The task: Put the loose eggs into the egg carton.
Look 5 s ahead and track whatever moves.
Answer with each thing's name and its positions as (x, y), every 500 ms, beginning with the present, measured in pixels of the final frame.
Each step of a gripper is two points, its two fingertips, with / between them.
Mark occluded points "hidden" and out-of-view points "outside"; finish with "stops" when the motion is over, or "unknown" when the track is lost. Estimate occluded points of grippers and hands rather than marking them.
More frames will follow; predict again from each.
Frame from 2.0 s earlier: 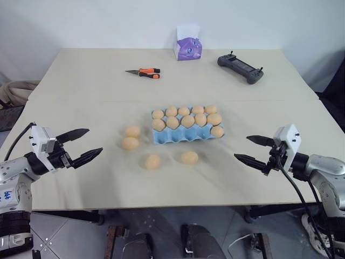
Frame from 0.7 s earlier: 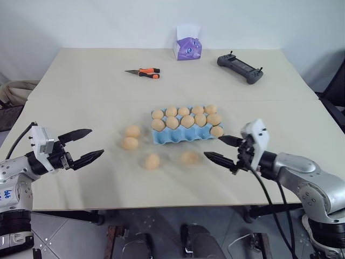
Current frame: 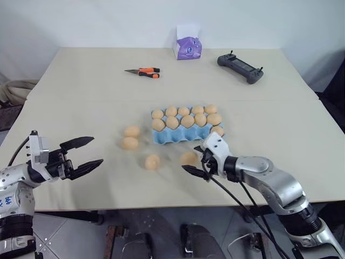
brown egg: (189, 158) (189, 158) (188, 159) (193, 150) (199, 140) (205, 132) (206, 132) (205, 132) (208, 132) stops
left gripper: (94, 138)/(103, 160) (93, 140)/(102, 161) (94, 139)/(104, 160) (94, 138)/(105, 159) (95, 136)/(106, 157) (95, 134)/(107, 155) (89, 140)/(101, 160) (81, 143)/(95, 163) (112, 140)/(127, 163) (140, 148)/(155, 167) (151, 151)/(164, 167)
right gripper: (194, 148)/(182, 166) (191, 149)/(180, 168) (191, 153)/(182, 163) (196, 142)/(187, 154) (204, 130)/(192, 144) (210, 118)/(197, 134) (229, 126)/(219, 149) (249, 152)/(243, 175) (248, 148)/(241, 170) (247, 149)/(240, 171) (247, 151)/(239, 172)

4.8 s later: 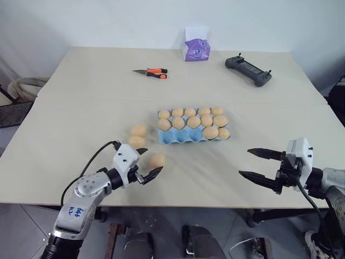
brown egg: (158, 160) (156, 161) (159, 151) (186, 129) (195, 130) (196, 132) stops
left gripper: (148, 149)/(163, 167) (154, 154)/(165, 166) (156, 145)/(167, 156) (183, 123)/(194, 134) (194, 119)/(204, 133) (168, 133)/(178, 151) (136, 151)/(146, 173) (113, 139)/(129, 156) (114, 135)/(131, 147) (124, 136)/(139, 144) (132, 137)/(145, 142)
right gripper: (247, 151)/(239, 172) (248, 153)/(239, 174) (250, 151)/(241, 172) (252, 154)/(241, 175) (255, 157)/(242, 178) (254, 155)/(242, 175) (252, 151)/(241, 172) (246, 148)/(238, 170) (245, 148)/(237, 170) (245, 150)/(237, 171) (245, 152)/(237, 173)

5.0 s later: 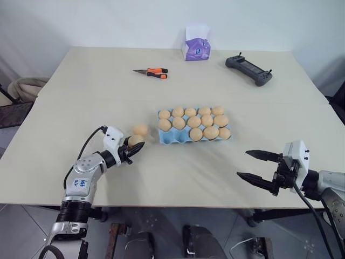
brown egg: (136, 141) (158, 134) (180, 127) (183, 132) (182, 135) stops
brown egg: (140, 131) (141, 130) (142, 130) (143, 130) (140, 130) (140, 131) (141, 131) (139, 131) (139, 130) (142, 124) (151, 121)
left gripper: (132, 137)/(145, 142) (154, 129)/(167, 136) (177, 122)/(190, 131) (181, 119)/(194, 133) (155, 133)/(166, 152) (104, 143)/(118, 160) (81, 138)/(98, 153) (114, 118)/(128, 133) (132, 116)/(144, 130) (139, 115)/(150, 127) (149, 116)/(158, 126)

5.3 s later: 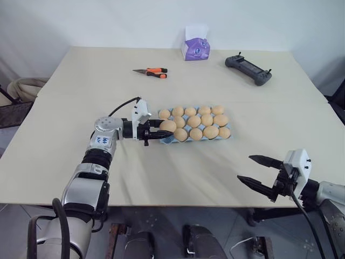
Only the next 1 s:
brown egg: (168, 127) (167, 134) (166, 135)
left gripper: (167, 121)/(174, 133) (169, 120)/(174, 140) (132, 109)/(137, 129)
right gripper: (249, 156)/(237, 176) (250, 157)/(238, 176) (255, 151)/(244, 170)

